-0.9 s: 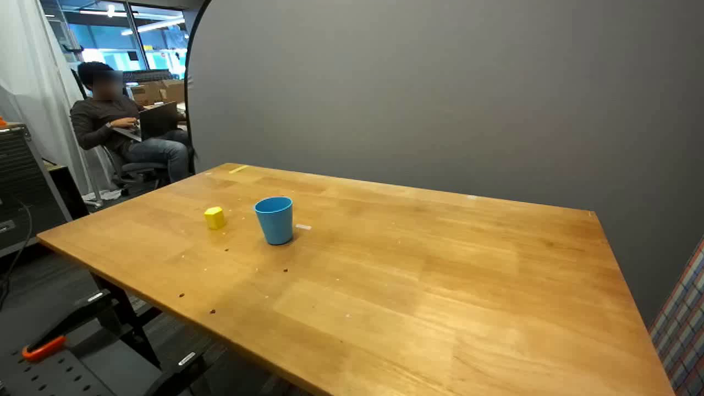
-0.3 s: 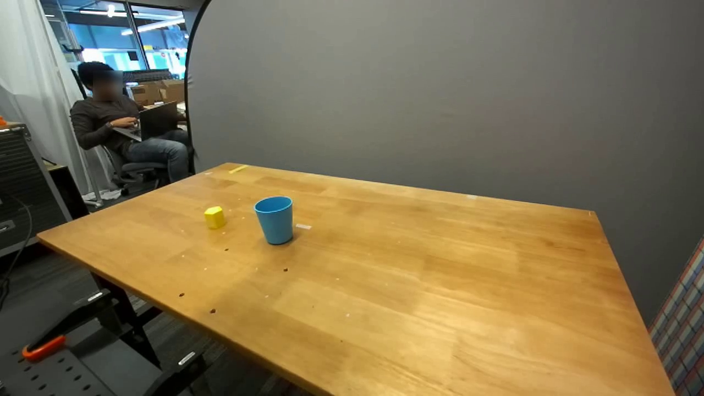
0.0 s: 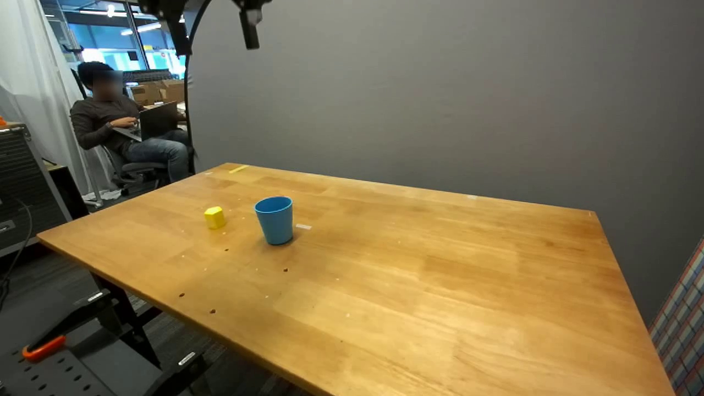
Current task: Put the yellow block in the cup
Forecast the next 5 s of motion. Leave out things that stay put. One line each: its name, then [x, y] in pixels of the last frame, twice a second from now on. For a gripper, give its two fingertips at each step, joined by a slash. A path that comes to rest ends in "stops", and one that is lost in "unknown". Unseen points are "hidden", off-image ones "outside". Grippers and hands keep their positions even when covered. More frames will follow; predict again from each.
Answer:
yellow hexagonal block: [215, 218] [215, 218] [215, 218] [215, 218] [215, 218] [223, 216] [260, 174] [272, 164] [269, 167] [264, 169] hidden
gripper: [251, 50]/[189, 58] [229, 142]/[179, 149] [231, 188]/[187, 193] [222, 208]/[182, 212] [232, 213]/[195, 220] [235, 219]/[219, 224] [267, 182]/[252, 188] [299, 161]/[281, 169] [282, 174]/[264, 178] [278, 178]/[259, 181] [277, 179]/[255, 181]

